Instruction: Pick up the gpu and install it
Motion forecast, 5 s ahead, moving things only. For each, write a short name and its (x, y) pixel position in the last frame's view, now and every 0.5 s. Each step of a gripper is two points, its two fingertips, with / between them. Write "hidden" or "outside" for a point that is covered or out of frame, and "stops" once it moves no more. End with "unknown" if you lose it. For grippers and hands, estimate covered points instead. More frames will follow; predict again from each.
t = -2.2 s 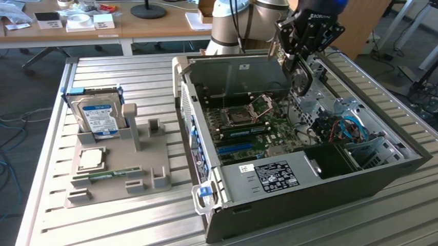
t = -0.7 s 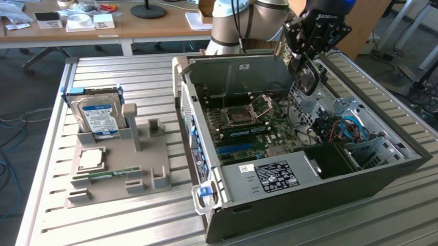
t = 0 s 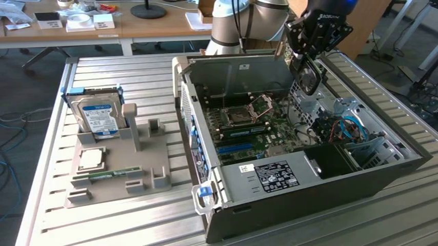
gripper: (304, 67)/(297, 68) (305, 67)/(298, 68) (306, 67)/(299, 67) (307, 67)/(300, 67) (308, 67)/(300, 67) (309, 67)/(302, 67) (309, 67)/(302, 67) (310, 67)/(303, 67) (310, 67)/(303, 67) (311, 66)/(304, 67) (314, 66)/(307, 67)

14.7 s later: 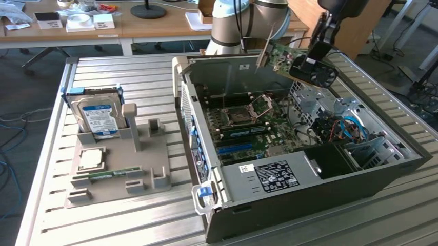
graphics card with black fan: (298, 64) (297, 65) (297, 66) (296, 67) (296, 68) (295, 69) (295, 70) stops

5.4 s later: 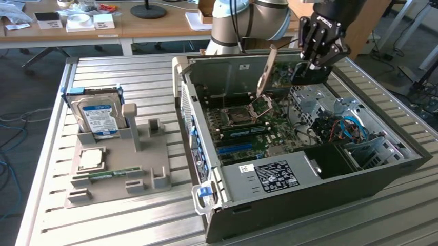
graphics card with black fan: (294, 74) (293, 75) (293, 76) (292, 76) (291, 76) (289, 77) (287, 77) (285, 77) stops
gripper: (302, 71)/(306, 76) (301, 73)/(305, 78) (301, 73)/(305, 78) (300, 74)/(304, 78) (299, 74)/(303, 79) (298, 74)/(302, 79) (295, 75)/(298, 79) (293, 75)/(297, 80) stops

